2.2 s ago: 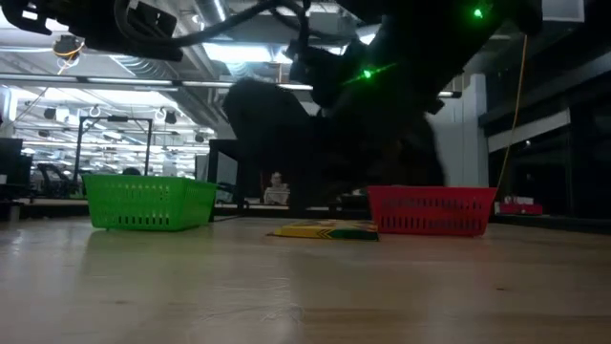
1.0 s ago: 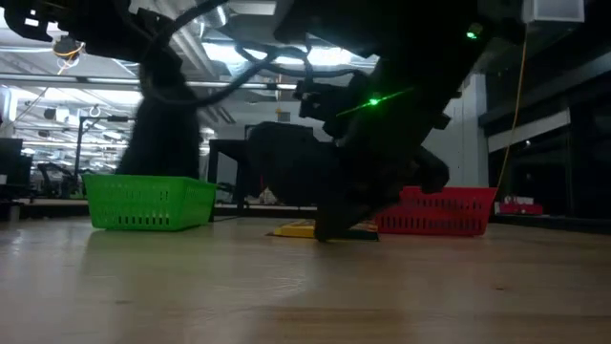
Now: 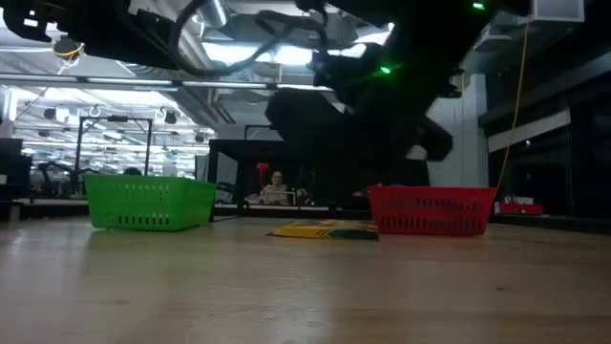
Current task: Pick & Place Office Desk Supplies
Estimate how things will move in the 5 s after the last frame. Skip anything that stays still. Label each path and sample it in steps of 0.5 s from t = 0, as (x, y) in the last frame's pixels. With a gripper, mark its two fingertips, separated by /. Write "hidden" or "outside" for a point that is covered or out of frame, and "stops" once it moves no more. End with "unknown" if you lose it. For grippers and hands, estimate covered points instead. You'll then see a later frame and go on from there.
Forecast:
yellow and green crayon box: (327, 231) (325, 231) (325, 231) (325, 231) (324, 231) (284, 228) (273, 229) stops
robot's right gripper: (329, 201)/(329, 201) (328, 228)/(328, 228) (314, 204)/(314, 204) (319, 213)/(319, 213) (332, 228)/(332, 228) (325, 245)/(325, 245) (327, 252)/(327, 252) (312, 244)/(328, 253) (220, 153)/(246, 158) (241, 228)/(262, 207) (242, 247)/(263, 223)

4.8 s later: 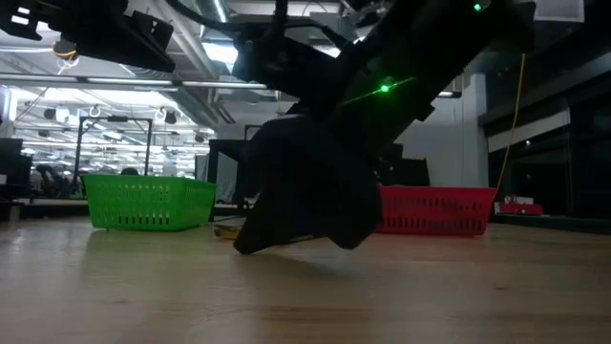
yellow and green crayon box: (272, 230) (273, 230) (272, 226) (236, 192) (253, 154) (203, 142) (153, 162) (153, 195) stops
robot's left gripper: (176, 68)/(172, 68) (176, 68)/(172, 68) (176, 69)/(172, 69) (191, 73)/(188, 73) (178, 48)/(178, 48) (154, 45)/(154, 45) (153, 47)/(153, 47) (153, 47)/(153, 46) (153, 46)/(153, 45) (152, 41)/(152, 40) (152, 39)/(151, 39)
robot's right gripper: (241, 246)/(261, 220) (254, 246)/(272, 229) (265, 239)/(266, 238) (218, 131)/(218, 131) (244, 114)/(244, 114) (193, 102)/(193, 102) (153, 129)/(154, 129) (154, 164)/(154, 164) (133, 160)/(157, 162) (207, 159)/(209, 158) (289, 189)/(289, 189)

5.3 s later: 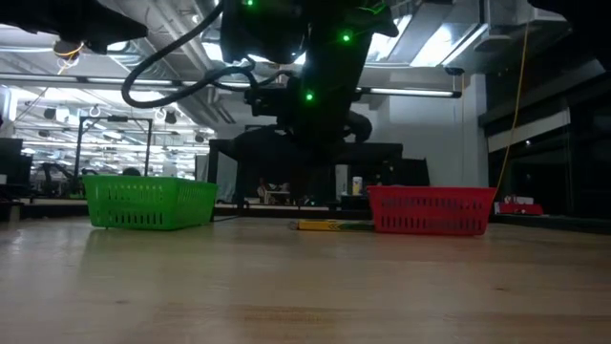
yellow and green crayon box: (336, 226) (336, 226) (336, 226) (336, 226) (336, 226) (336, 226) (330, 226) (316, 226) (297, 226) (268, 225) (282, 226)
robot's left gripper: (151, 38)/(150, 37) (148, 14)/(146, 12) (153, 23)/(152, 21) outside outside outside outside outside outside outside outside
robot's right gripper: (293, 197)/(293, 197) (326, 217)/(326, 217) (328, 205)/(328, 205) (324, 205)/(324, 205) (323, 203)/(323, 203) (323, 217)/(323, 217) (323, 231)/(323, 231) (300, 241)/(300, 241) (301, 243)/(301, 243) (270, 248)/(270, 248) (277, 247)/(277, 247)

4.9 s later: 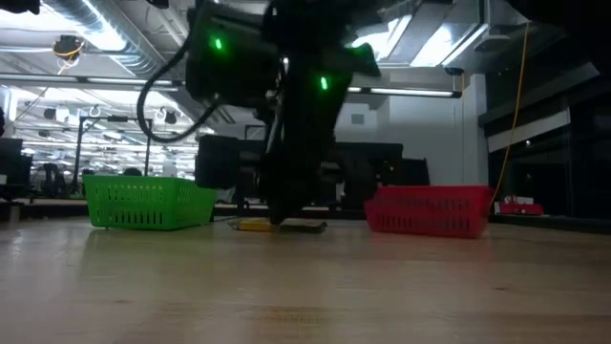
yellow and green crayon box: (281, 226) (290, 228) (295, 230) stops
robot's right gripper: (277, 247)/(277, 247) (285, 222)/(285, 222) (275, 208)/(275, 208) (276, 230)/(276, 230) (243, 252)/(244, 252) (228, 203)/(256, 204) (274, 234)/(310, 220) (269, 235)/(313, 223) (277, 177)/(309, 164) (266, 191)/(293, 179) (282, 253)/(308, 233)

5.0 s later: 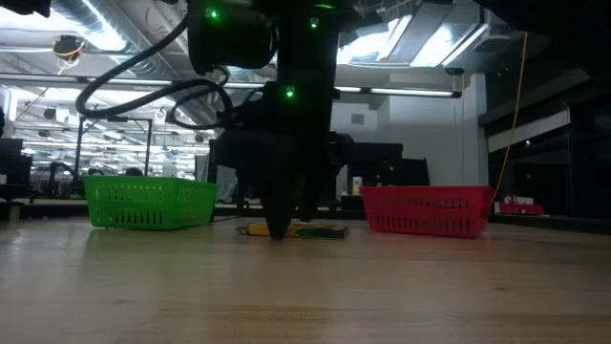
yellow and green crayon box: (295, 230) (299, 229) (268, 186) (249, 161) (191, 126) (186, 137) (182, 161) (172, 186) (155, 188) stops
robot's right gripper: (282, 253)/(308, 233) (289, 245)/(290, 244) (252, 169)/(252, 169) (234, 138)/(234, 138) (185, 107)/(185, 107) (189, 126)/(189, 126) (200, 146)/(200, 146) (198, 174)/(198, 174) (180, 166)/(180, 166) (177, 160)/(166, 146) (213, 166)/(207, 151)

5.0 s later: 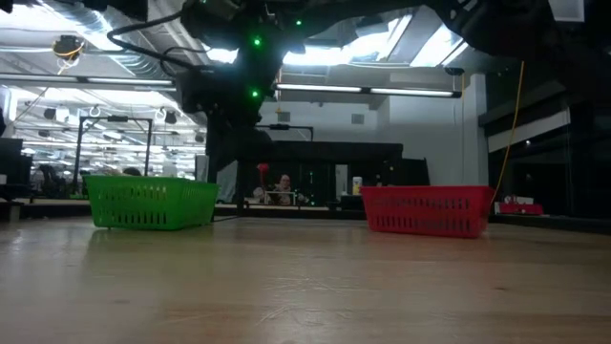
yellow and green crayon box: (152, 189) (152, 189) (152, 189) (152, 189) (152, 189) (166, 191) stops
green plastic basket: (152, 202) (152, 202) (152, 202) (152, 202) (152, 202) (166, 202) stops
robot's left gripper: outside (150, 60)/(147, 58) (146, 99)/(143, 97) (150, 106)/(148, 104) (149, 166)/(147, 166) (182, 189)/(181, 189) (206, 104)/(205, 103) (161, 20)/(157, 17) (144, 12)/(141, 9) (145, 6)/(141, 3) outside
robot's right gripper: (213, 166)/(207, 151) (249, 177)/(247, 170) (261, 169)/(261, 169) (290, 156)/(290, 156) (289, 149)/(289, 149) (288, 148)/(288, 148) (270, 107)/(270, 107) outside outside outside outside

